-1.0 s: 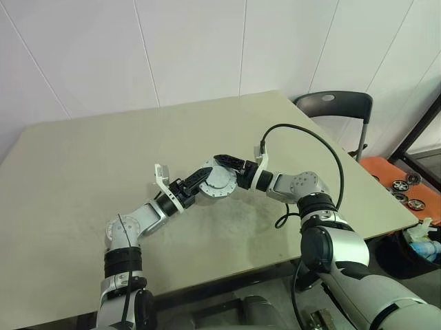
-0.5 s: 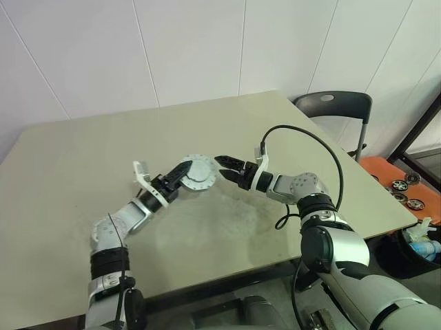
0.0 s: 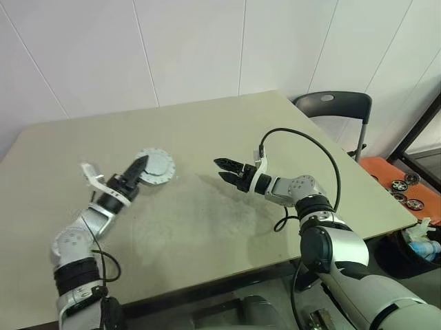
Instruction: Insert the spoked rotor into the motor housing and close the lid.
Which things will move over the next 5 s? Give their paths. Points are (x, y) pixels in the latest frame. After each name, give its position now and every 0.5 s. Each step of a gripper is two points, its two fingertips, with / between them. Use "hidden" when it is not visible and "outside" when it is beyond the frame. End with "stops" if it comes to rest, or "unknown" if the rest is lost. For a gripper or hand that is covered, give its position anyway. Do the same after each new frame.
round silver motor housing: (155, 167) (131, 174) (106, 181) (90, 191) (91, 191) (96, 190) hidden hidden hidden hidden hidden
left gripper: (148, 155)/(147, 170) (126, 163)/(126, 176) (105, 170)/(104, 182) (91, 186)/(88, 193) (78, 180)/(77, 187) (126, 146)/(122, 155) (195, 173)/(198, 192) (193, 182)/(196, 202) stops
right gripper: (214, 160)/(218, 173) (212, 162)/(217, 174) (211, 163)/(216, 175) (211, 164)/(216, 175) (209, 163)/(215, 173) (214, 162)/(219, 169) (220, 181)/(227, 206) (223, 177)/(229, 202) (223, 174)/(229, 198) stops

